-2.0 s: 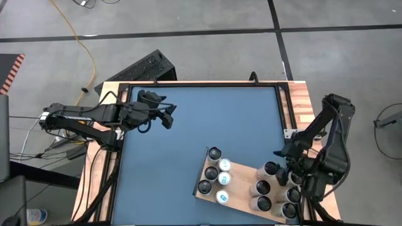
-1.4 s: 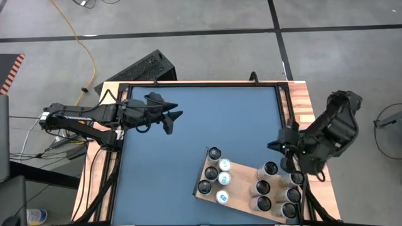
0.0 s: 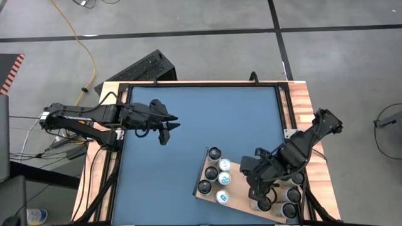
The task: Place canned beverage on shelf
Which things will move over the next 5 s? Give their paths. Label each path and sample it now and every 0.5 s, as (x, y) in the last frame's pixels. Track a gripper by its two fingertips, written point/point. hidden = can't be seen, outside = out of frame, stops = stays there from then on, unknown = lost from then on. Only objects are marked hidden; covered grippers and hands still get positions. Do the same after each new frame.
robot's left gripper: (178, 119)/(180, 124) (178, 118)/(180, 123) (178, 118)/(180, 123) (178, 118)/(180, 123) (178, 118)/(180, 123) (178, 118)/(180, 123) (182, 123)/(183, 128) (164, 119)/(161, 124) (136, 99)/(133, 104) (145, 103)/(141, 109) (145, 110)/(140, 115)
robot's right gripper: (249, 181)/(249, 181) (252, 183)/(252, 183) (258, 183)/(258, 183) (251, 185)/(251, 185) (255, 186)/(255, 186) (258, 184)/(258, 184) (236, 170)/(236, 170) (230, 172)/(230, 172) (223, 160)/(223, 160) (231, 144)/(231, 144) (283, 129)/(283, 129)

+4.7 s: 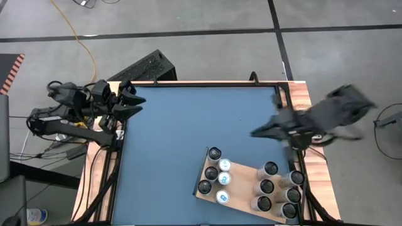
robot's left gripper: (146, 100)/(143, 107) (149, 105)/(145, 110) (149, 124)/(144, 129) (158, 124)/(154, 129) (155, 125)/(152, 129) (159, 132)/(157, 136) (158, 139)/(156, 144) (155, 134)/(153, 139) (159, 142)/(158, 146) stops
robot's right gripper: (249, 133)/(249, 133) (283, 128)/(283, 128) (283, 132)/(283, 132) (298, 137)/(298, 137) (299, 140)/(299, 140) (279, 137)/(279, 137) (267, 148)/(267, 148) (265, 150)/(265, 150) (261, 154)/(261, 154) stops

